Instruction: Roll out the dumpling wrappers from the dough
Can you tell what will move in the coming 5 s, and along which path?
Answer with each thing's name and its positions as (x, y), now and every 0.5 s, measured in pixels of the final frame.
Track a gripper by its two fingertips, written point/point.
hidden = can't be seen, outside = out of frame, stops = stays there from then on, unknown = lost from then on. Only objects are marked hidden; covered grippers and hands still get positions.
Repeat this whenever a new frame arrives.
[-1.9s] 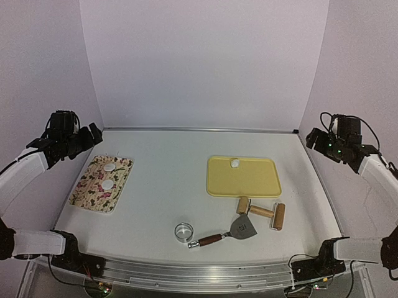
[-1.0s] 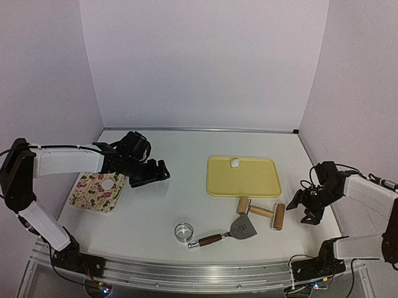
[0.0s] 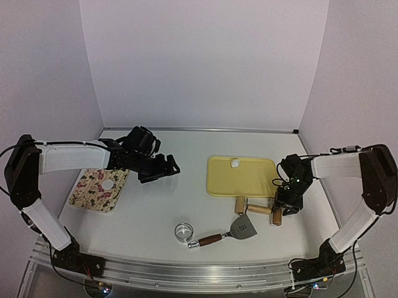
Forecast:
wooden double-ended roller: (260, 210) (255, 207) (255, 194) (253, 170) (248, 140) (256, 135) (251, 136) (246, 151) (236, 179) (234, 187) (234, 188)
left gripper: (177, 173)/(180, 170) (180, 173)/(183, 170) (197, 167)/(199, 164) (220, 165)/(218, 158) (242, 167)/(234, 151) (255, 157)/(246, 141) (261, 152)/(255, 139) (253, 164)/(248, 156) (236, 191)/(231, 183) (233, 197)/(228, 189) (232, 198)/(227, 190)
right gripper: (272, 212)/(283, 215) (267, 208)/(278, 211) (257, 187)/(268, 192) (249, 154)/(260, 164) (248, 121)/(259, 135) (249, 113)/(260, 128) (246, 114)/(257, 129) (244, 128)/(256, 143) (243, 162)/(255, 172) (236, 177)/(245, 186) (230, 184)/(236, 192)

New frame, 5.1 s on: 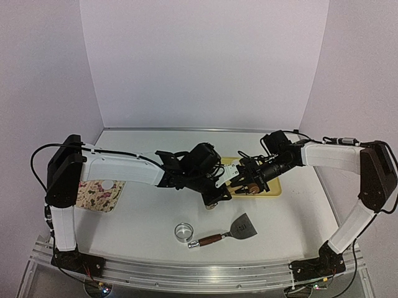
wooden double-ended roller: (234, 188) (240, 182) (257, 157) (259, 158) (258, 159) (255, 158) (255, 165) (253, 166) (251, 167) stops
yellow tray: (243, 177) (243, 177) (243, 177) (243, 177) (243, 178) (241, 183) (242, 196) stops
white dough lump: (234, 163) (234, 163) (234, 163) (234, 163) (235, 164) (236, 168) (236, 180) stops
left gripper: (231, 198)/(227, 190) (231, 181)/(228, 175) (209, 160)/(211, 157) (212, 171)/(212, 167) (210, 177)/(211, 172) (208, 178)/(209, 174) (207, 192)/(208, 188) stops
right gripper: (229, 184)/(236, 192) (238, 177)/(243, 184) (253, 153)/(260, 156) (255, 154)/(261, 158) (254, 156)/(261, 159) (251, 154)/(258, 158) (251, 162)/(258, 164) (249, 163)/(257, 164) (247, 164)/(254, 165) (245, 165)/(253, 165) (243, 165)/(251, 166)

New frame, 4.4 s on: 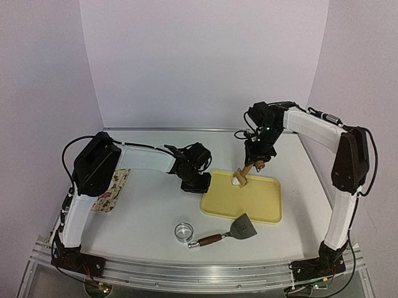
wooden double-ended roller: (250, 168) (249, 168) (247, 168) (246, 168) (252, 165) (246, 163) (245, 166) (244, 169) (243, 171) stops
white dough lump: (236, 181) (235, 180) (233, 180) (231, 180) (233, 183) (234, 184) (233, 184) (233, 184) (232, 184) (229, 183) (227, 184)
right gripper: (245, 165)/(253, 165) (244, 165)/(252, 166) (242, 166)/(250, 166) (241, 166)/(249, 166) (248, 162)/(256, 163) (243, 160)/(250, 161) (241, 164)/(249, 164) (240, 167)/(248, 167) (239, 170)/(247, 169) stops

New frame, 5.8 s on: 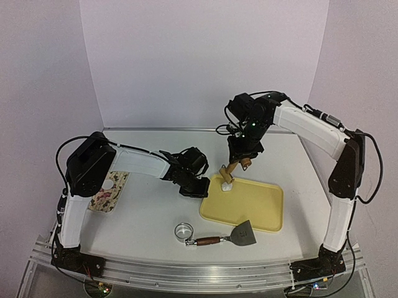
wooden double-ended roller: (235, 165) (235, 170) (235, 172) (235, 172) (234, 173) (236, 174) (238, 175) (235, 172) (231, 171) (230, 175) (230, 176)
right gripper: (230, 163)/(239, 163) (229, 167)/(238, 167) (230, 170)/(239, 169) (230, 171)/(238, 170) (228, 172)/(237, 171) (231, 172)/(239, 171) (234, 173)/(242, 172) (230, 169)/(239, 169) (226, 168)/(235, 168) (225, 172)/(234, 171) (225, 173)/(233, 172)

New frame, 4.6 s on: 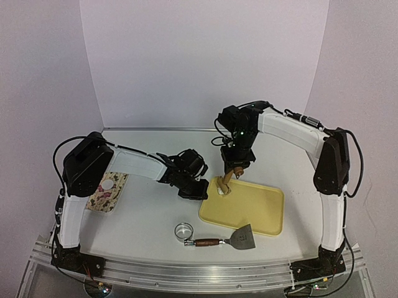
wooden double-ended roller: (230, 175) (229, 176) (229, 178) (228, 178) (227, 178) (226, 178) (229, 177) (231, 176) (234, 177) (236, 177) (239, 177)
right gripper: (225, 172)/(234, 171) (224, 174)/(233, 173) (224, 175)/(233, 174) (223, 176)/(232, 174) (222, 176)/(231, 174) (222, 176)/(230, 174) (225, 174)/(233, 174) (229, 173)/(236, 174) (232, 173)/(238, 175) (234, 173)/(241, 175) (237, 173)/(243, 176)

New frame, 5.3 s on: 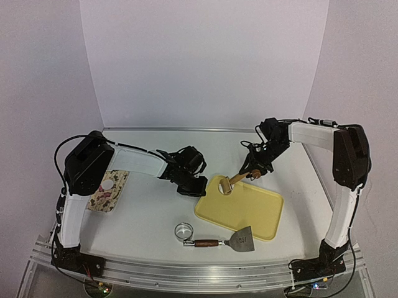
wooden double-ended roller: (241, 177) (243, 177) (247, 177) (250, 177) (254, 178) (259, 179) (265, 180) (277, 178) (266, 163) (250, 168) (246, 174)
yellow tray: (239, 207) (239, 207) (239, 207) (239, 207) (239, 207) (239, 207) (238, 206) (236, 201) stops
white dough lump: (225, 188) (228, 187) (230, 186) (233, 186) (237, 186) (242, 187) (244, 188) (236, 190) stops
right gripper: (239, 173)/(245, 176) (242, 173)/(248, 176) (246, 173)/(252, 176) (249, 173)/(255, 176) (253, 174)/(259, 176) (258, 176)/(264, 178) (264, 176)/(271, 179) (275, 174)/(281, 176) (264, 159)/(270, 161) (246, 164)/(254, 165) (242, 171)/(250, 171)

